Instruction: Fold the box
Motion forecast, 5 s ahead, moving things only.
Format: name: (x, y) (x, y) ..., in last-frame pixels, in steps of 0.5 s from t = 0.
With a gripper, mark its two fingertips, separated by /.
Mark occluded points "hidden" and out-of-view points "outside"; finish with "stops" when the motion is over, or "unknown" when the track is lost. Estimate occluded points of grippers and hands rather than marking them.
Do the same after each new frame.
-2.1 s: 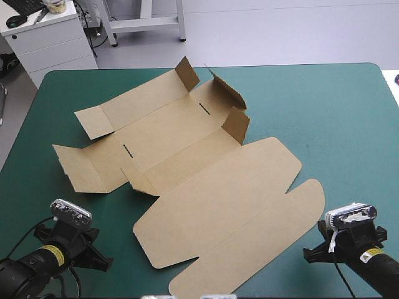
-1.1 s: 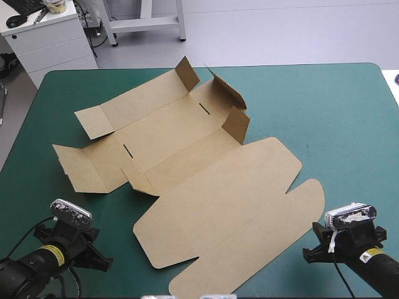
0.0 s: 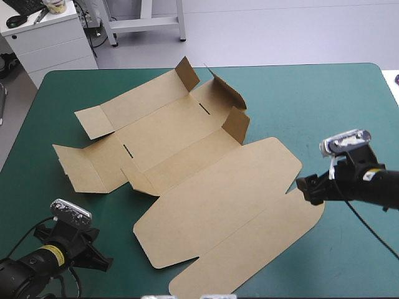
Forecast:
brown cardboard box: (203, 176) (203, 176) (203, 176) (204, 175) (206, 173) (204, 176) (197, 181) (201, 189) (209, 197) (217, 206) (218, 206)
left gripper: (95, 230)/(98, 232) (95, 230)/(98, 232) (95, 230)/(98, 232) (95, 229)/(98, 231) (95, 229)/(98, 231) (87, 216)/(89, 218) (73, 199)/(76, 201) (70, 197)/(73, 199) (70, 200)/(73, 202) (70, 204)/(74, 205) (71, 204)/(74, 206)
right gripper: (297, 181)/(320, 176) (264, 124)/(274, 114) (231, 121)/(238, 113) (232, 118)/(236, 113) (233, 116)/(236, 113) (224, 112)/(226, 110) (207, 114)/(208, 111) (207, 120)/(207, 118) (212, 129)/(213, 127) (218, 138)/(219, 135) (221, 133)/(223, 121)

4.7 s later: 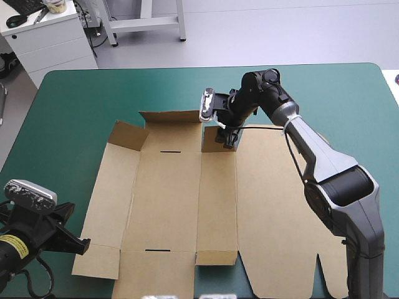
left gripper: (70, 204)/(74, 206) (71, 204)/(74, 206) (68, 202)/(71, 204) (66, 200)/(69, 202) (94, 189)/(97, 191) (120, 177)/(123, 179) (111, 160)/(112, 164) (68, 149)/(68, 158) (62, 157)/(59, 169) (89, 185)/(79, 191) (112, 209)/(98, 212)
right gripper: (218, 140)/(219, 131) (225, 127)/(226, 112) (259, 106)/(260, 95) (297, 165)/(306, 155) (317, 208)/(324, 202) (334, 242)/(339, 239) (336, 238)/(340, 236) (339, 236)/(342, 233) stops

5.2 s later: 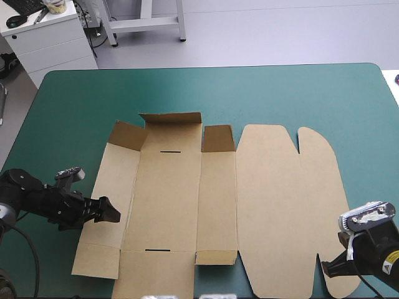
brown cardboard box: (218, 206) (218, 206) (226, 198) (235, 189) (244, 180) (223, 187) (231, 190) (228, 201) (224, 207) stops
left gripper: (119, 217)/(105, 219) (123, 220)/(112, 221) (128, 199)/(120, 201) (133, 178)/(128, 181) (138, 157)/(136, 161) (173, 108)/(172, 111) (190, 105)/(189, 109) (191, 119)/(190, 123) (189, 132)/(188, 136) stops
right gripper: (339, 235)/(342, 233) (339, 235)/(342, 233) (341, 228)/(345, 225) (343, 219)/(347, 217) (345, 211)/(349, 209) (345, 203)/(350, 201) (345, 201)/(350, 199) (345, 200)/(350, 198) (342, 199)/(346, 198) (337, 191)/(341, 189) (325, 155)/(328, 153)

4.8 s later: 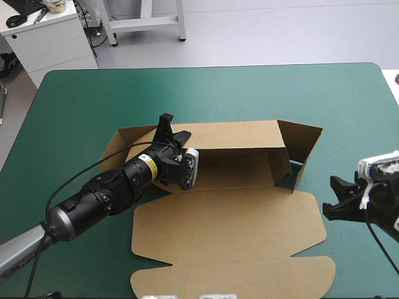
brown cardboard box: (224, 208) (224, 209) (224, 209) (224, 209) (219, 210) (214, 212) (212, 212) (210, 211) (208, 211) (206, 210) (204, 210)
left gripper: (190, 133)/(188, 137) (190, 133)/(189, 137) (190, 133)/(189, 137) (190, 133)/(189, 137) (190, 133)/(188, 137) (189, 133)/(188, 138) (188, 130)/(187, 134) (187, 123)/(186, 128) stops
right gripper: (331, 179)/(335, 177) (316, 125)/(320, 123) (300, 83)/(303, 80) (300, 85)/(303, 83) (300, 105)/(303, 102) (300, 124)/(302, 122) (293, 142)/(295, 139) (281, 159)/(282, 156) (271, 166)/(272, 163) (263, 171)/(264, 168) (254, 175)/(256, 172)

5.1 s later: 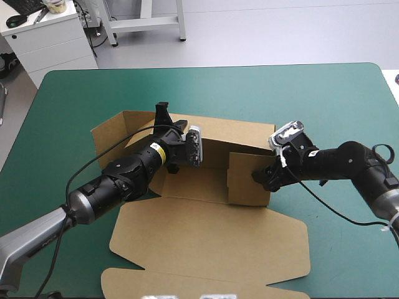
brown cardboard box: (204, 210) (207, 209) (222, 206) (241, 195) (243, 193) (243, 194) (242, 194) (242, 196) (237, 201) (231, 197) (226, 193)
left gripper: (186, 121)/(186, 126) (187, 123)/(187, 130) (192, 128)/(193, 145) (211, 128)/(214, 163) (216, 140)/(219, 171) (137, 100)/(145, 110) (78, 143)/(81, 146) (73, 169)/(76, 171) (70, 161)/(73, 163) (72, 159)/(76, 161) (75, 158)/(78, 160)
right gripper: (252, 176)/(254, 173) (262, 160)/(266, 157) (272, 147)/(277, 145) (284, 136)/(288, 134) (286, 134)/(290, 132) (286, 134)/(290, 132) (286, 134)/(290, 132) (290, 129)/(294, 127) (282, 134)/(286, 132) (270, 133)/(274, 131) (257, 130)/(261, 129)

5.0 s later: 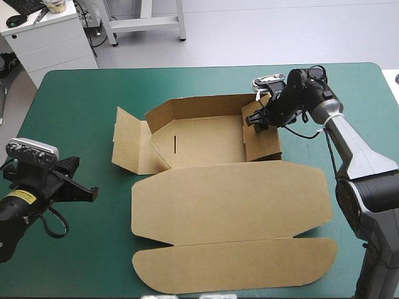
brown cardboard box: (226, 192) (224, 191) (223, 189) (223, 189) (230, 195) (260, 160) (267, 161) (266, 161) (268, 161) (268, 159) (269, 157)
left gripper: (75, 158)/(79, 159) (75, 158)/(79, 159) (75, 158)/(79, 159) (75, 158)/(79, 159) (75, 158)/(79, 160) (76, 160)/(79, 162) (90, 156)/(93, 158) (119, 155)/(121, 158) (150, 149)/(151, 152) (160, 141)/(161, 145) (163, 138)/(164, 141)
right gripper: (256, 130)/(261, 129) (262, 121)/(268, 120) (264, 122)/(271, 120) (257, 133)/(274, 129) (263, 134)/(270, 132) (301, 96)/(305, 94) (324, 90)/(328, 88) (329, 88)/(333, 86) (327, 89)/(331, 86) (323, 87)/(328, 85) (318, 83)/(322, 81)

